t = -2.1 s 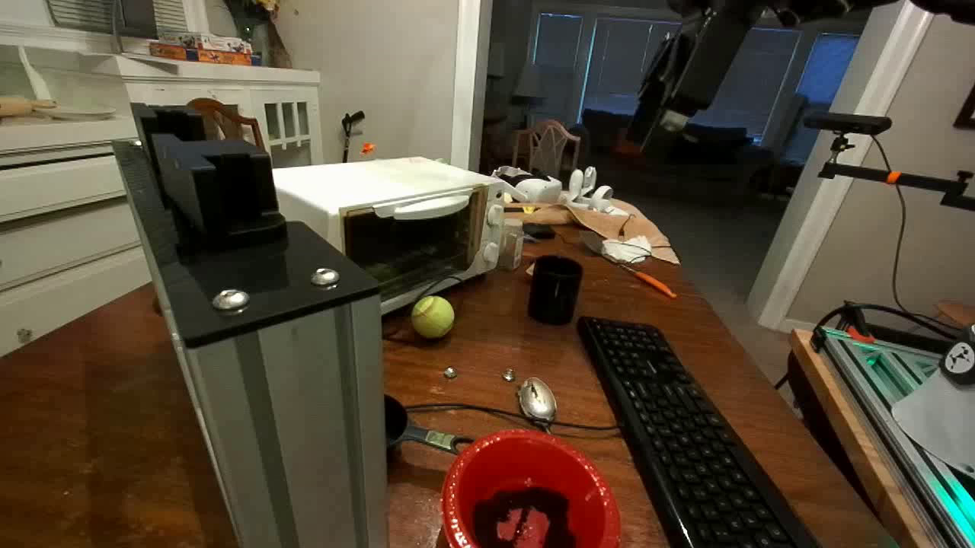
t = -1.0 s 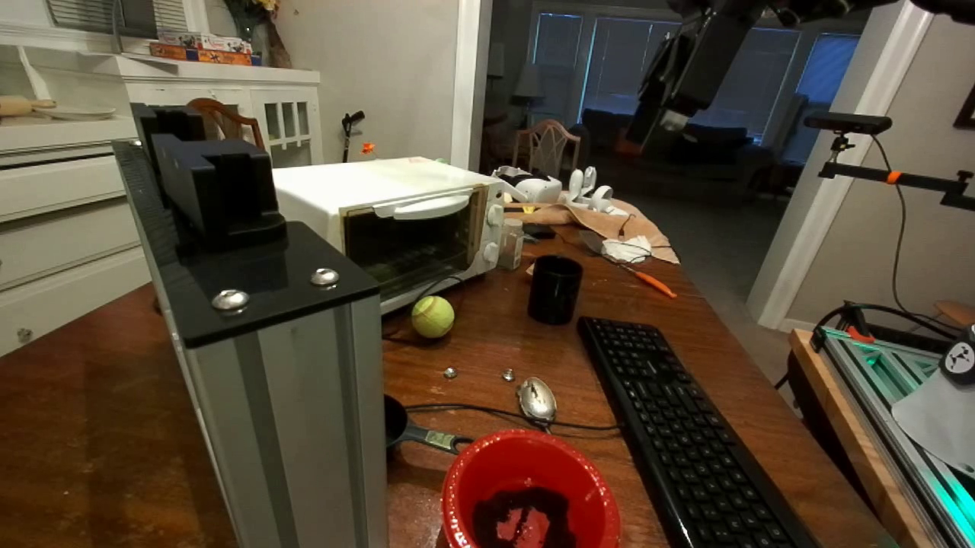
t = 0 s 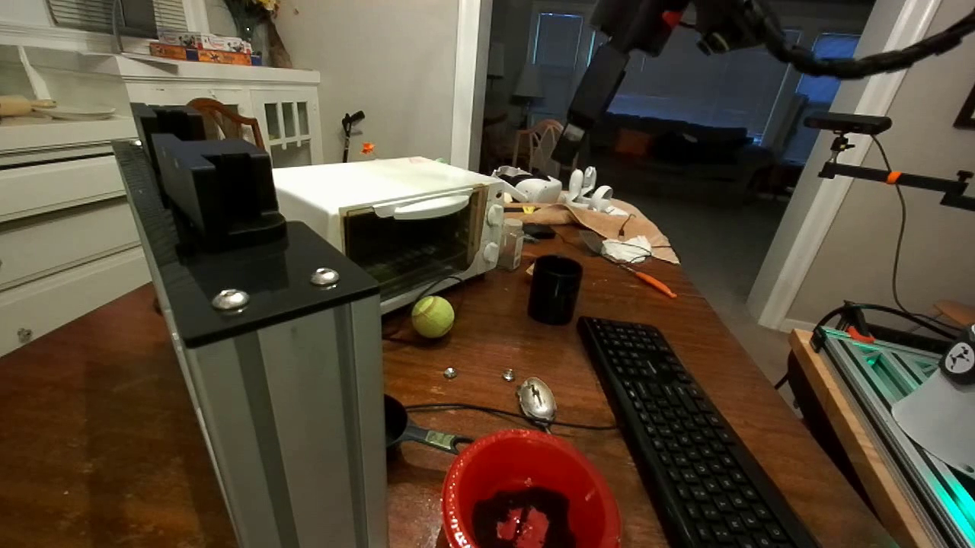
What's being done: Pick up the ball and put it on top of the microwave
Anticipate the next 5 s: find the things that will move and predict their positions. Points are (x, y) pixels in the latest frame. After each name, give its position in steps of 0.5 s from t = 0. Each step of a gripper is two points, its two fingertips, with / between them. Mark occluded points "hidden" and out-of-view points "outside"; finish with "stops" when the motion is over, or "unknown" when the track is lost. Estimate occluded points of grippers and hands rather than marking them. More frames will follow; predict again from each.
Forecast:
gripper: (570, 148)/(560, 163) (541, 197)/(510, 209) (532, 209)/(497, 221) (529, 233)/(488, 248) (509, 267)/(464, 282) (479, 285)/(432, 300) (460, 298)/(411, 313) (453, 299)/(405, 313) (454, 305)/(408, 320) (447, 311)/(414, 322) (446, 309)/(412, 322)

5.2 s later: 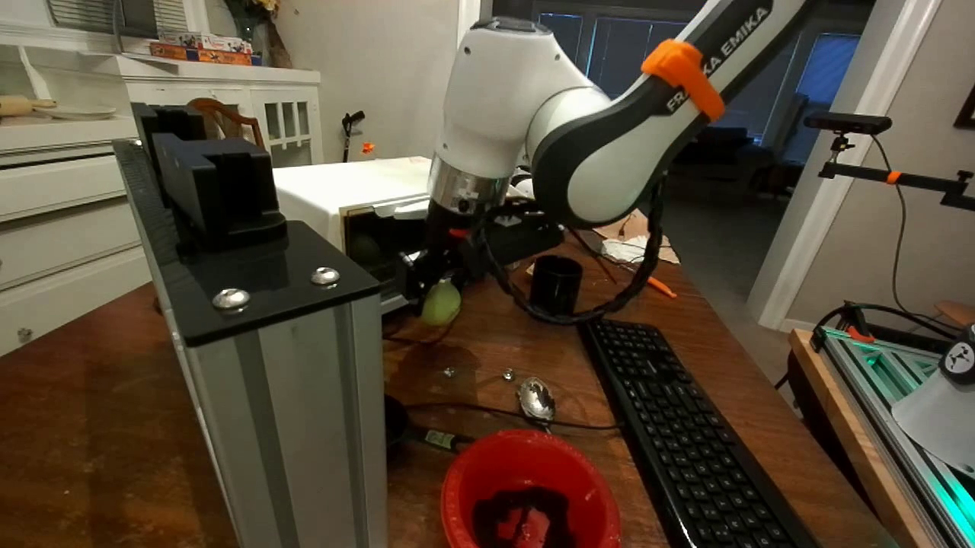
yellow tennis ball: (439, 303) (444, 233) (439, 168) (415, 133) (396, 136) (386, 153) (382, 157) stops
gripper: (451, 298)/(417, 311) (463, 247)/(426, 253) (454, 169)/(412, 161) (427, 137)/(388, 124) (411, 147)/(376, 137) (400, 158)/(367, 151) (396, 162)/(362, 156) (402, 160)/(356, 153) (399, 147)/(349, 137) (414, 121)/(358, 109) (453, 96)/(392, 83)

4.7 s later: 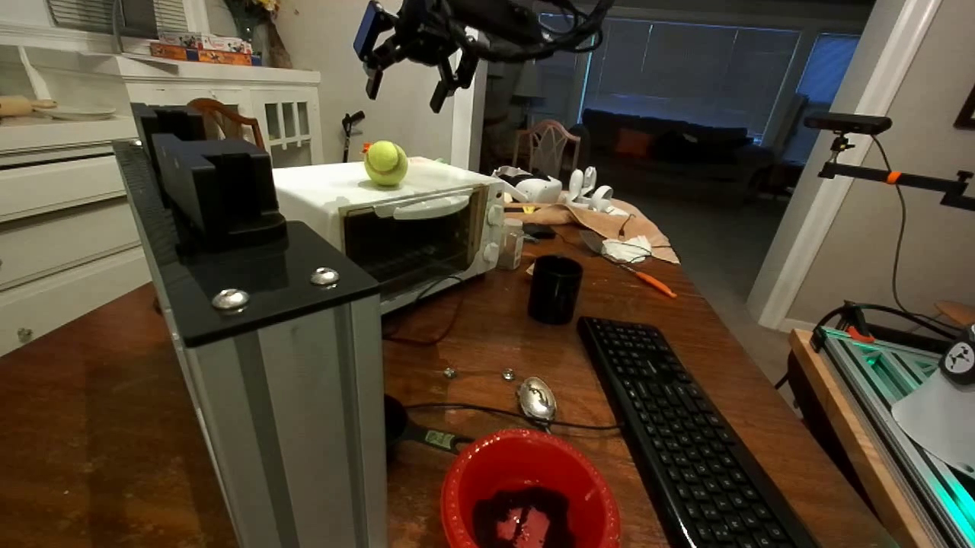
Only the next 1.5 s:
gripper: (432, 108)/(374, 96) (468, 92)/(407, 79) (477, 91)/(417, 78) unknown

